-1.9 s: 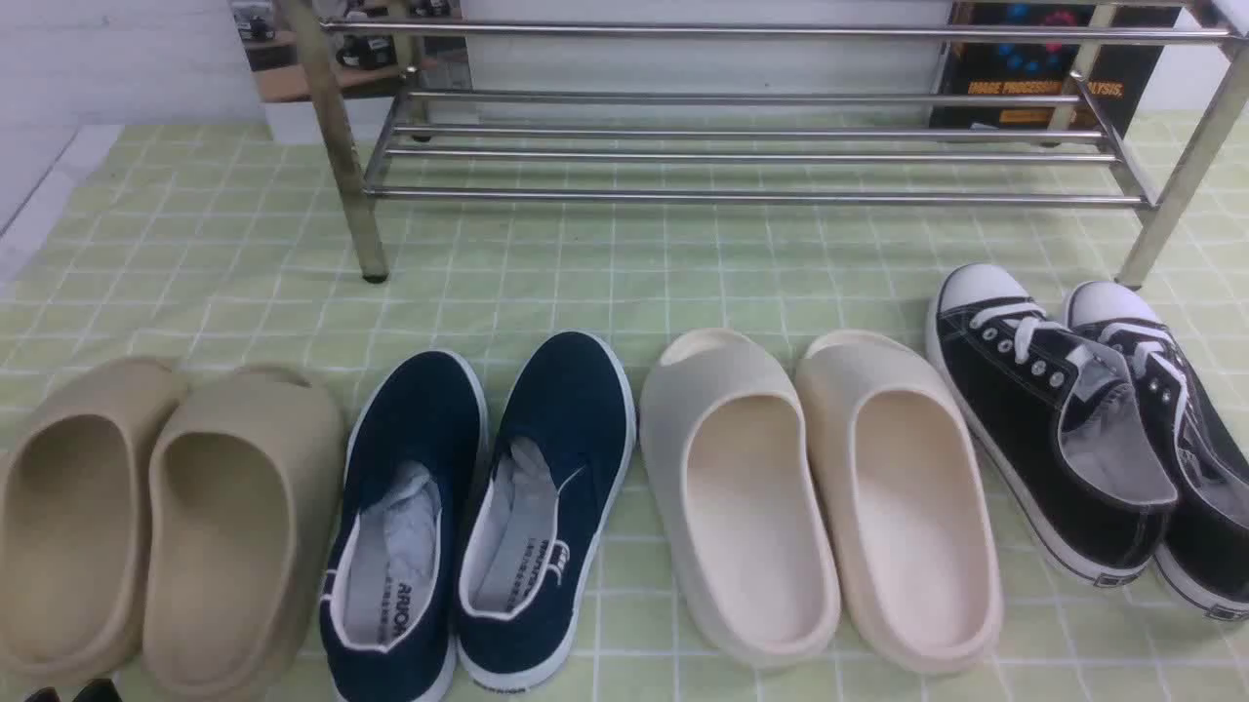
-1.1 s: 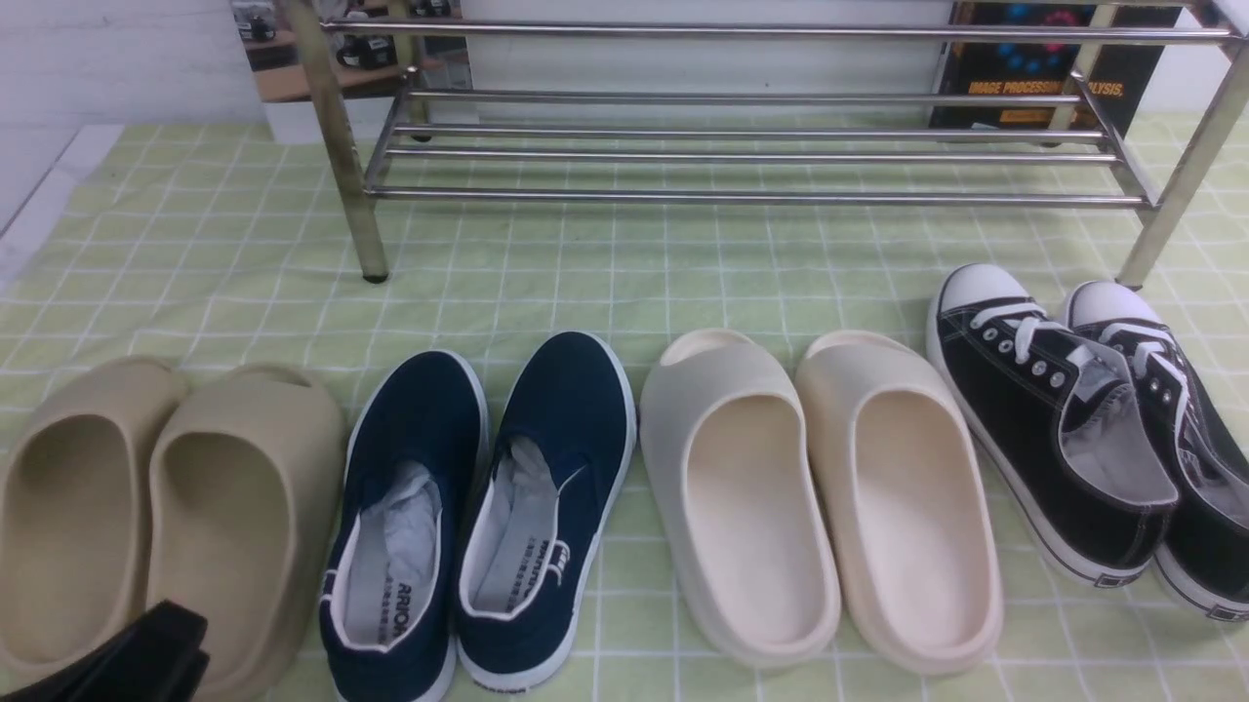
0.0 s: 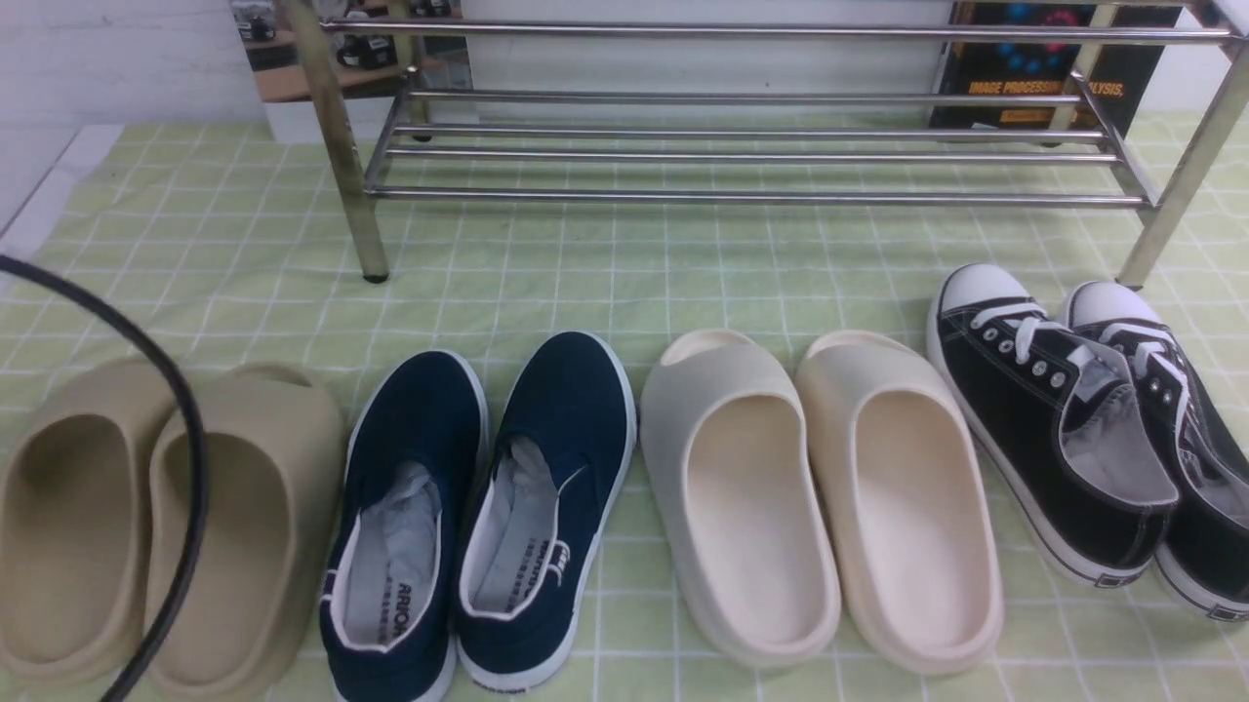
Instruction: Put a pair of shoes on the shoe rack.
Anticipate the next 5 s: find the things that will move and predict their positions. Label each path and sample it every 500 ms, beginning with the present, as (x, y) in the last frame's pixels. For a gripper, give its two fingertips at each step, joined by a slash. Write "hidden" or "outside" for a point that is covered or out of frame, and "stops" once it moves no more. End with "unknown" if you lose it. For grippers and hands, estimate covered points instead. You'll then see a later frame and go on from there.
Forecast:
navy slip-on shoe: (406, 526) (406, 526) (401, 530) (410, 493) (476, 298) (504, 220) (521, 172) (525, 135) (517, 149) stops
robot's left gripper: outside (266, 546)/(320, 544) (338, 603)/(402, 603) (349, 525)/(354, 525) (424, 292)/(429, 292) (465, 225)/(468, 224) (506, 193)/(509, 192) (503, 157)/(506, 156) (498, 159)/(514, 156) (432, 135)/(463, 132) (549, 228)/(549, 228)

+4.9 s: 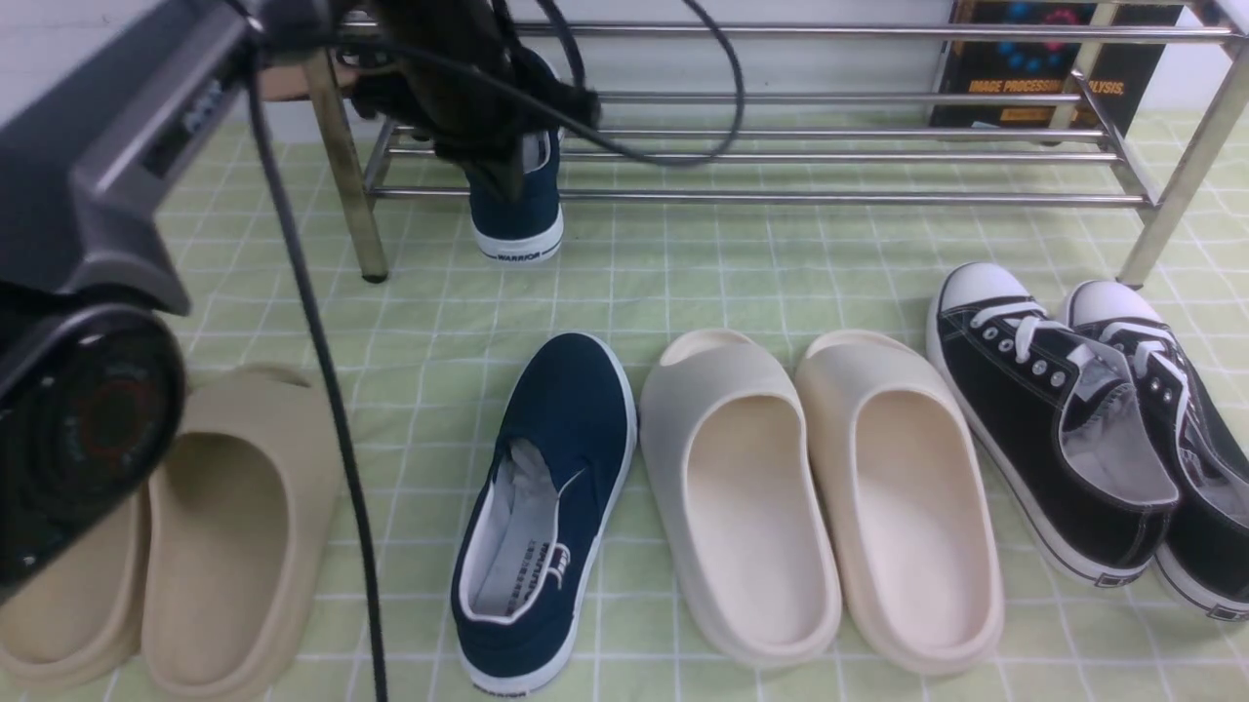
navy slip-on shoe: (546, 511) (546, 511) (546, 511) (546, 511) (546, 511) (546, 511) (546, 511) (565, 422) (589, 267) (619, 209) (642, 152)
robot's left gripper: (544, 192)/(544, 192) (502, 231)/(502, 231) (507, 217)/(507, 217) (468, 10)/(468, 10) (347, 347)/(347, 347) (449, 539)/(457, 540) (468, 573)/(531, 578) (504, 518)/(506, 519) (541, 309)/(543, 309) (634, 236)/(636, 235) (629, 189)/(630, 189)

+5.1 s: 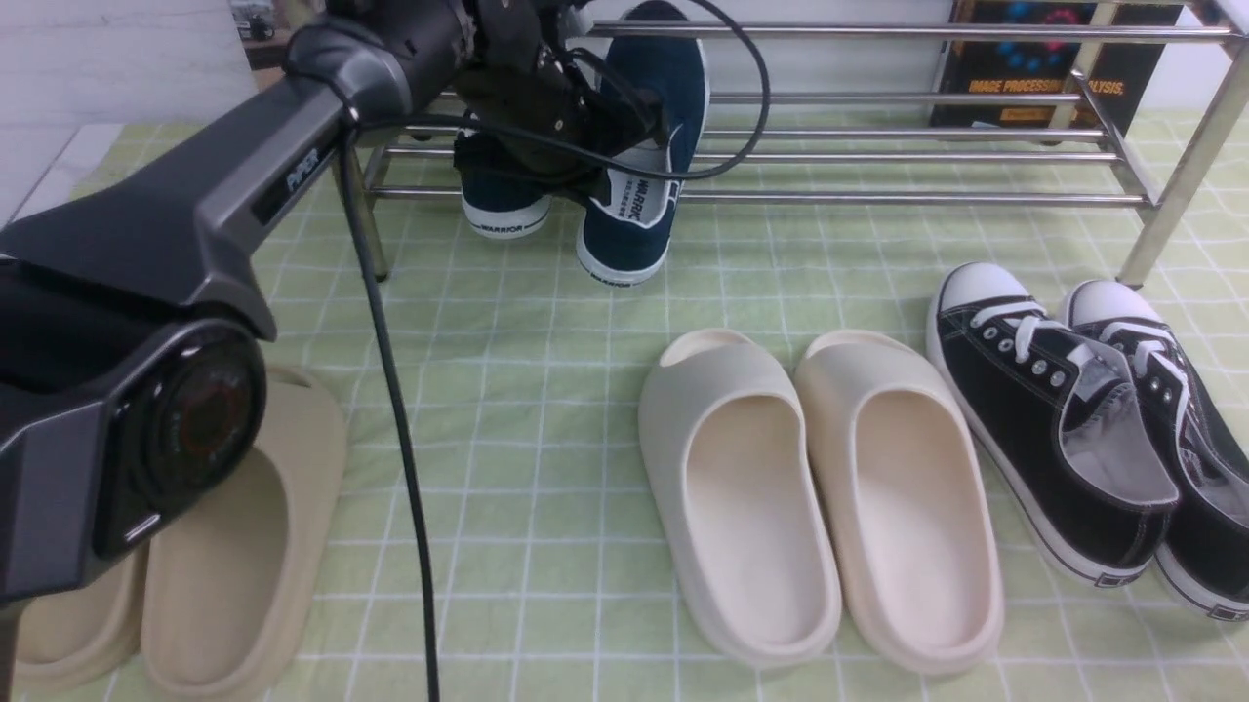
robot's left gripper: (630, 178)/(632, 178) (627, 166)/(629, 165) (616, 147)/(634, 142) (603, 177)/(620, 176) (660, 248)/(660, 248) (657, 205)/(657, 205) (593, 95)/(593, 95) outside (115, 107)/(115, 107) outside outside

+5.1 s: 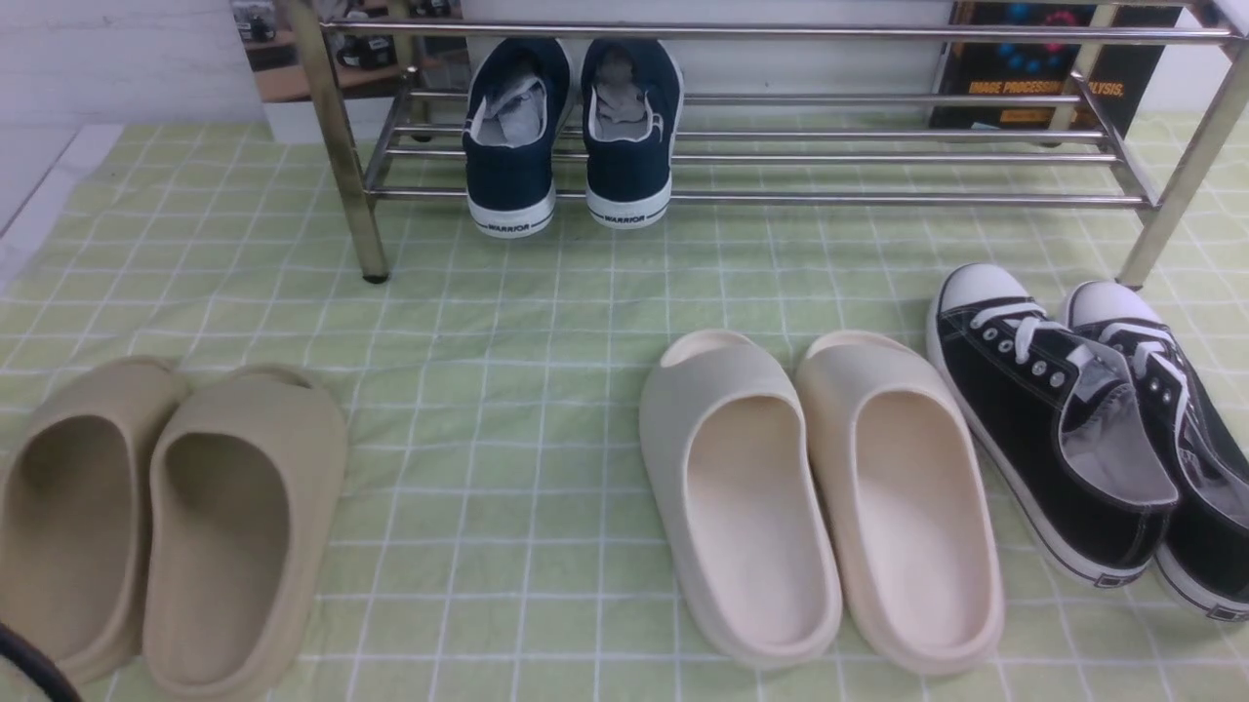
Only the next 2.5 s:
robot's left gripper: outside (15, 636)/(15, 636) (67, 700)/(67, 700) stops

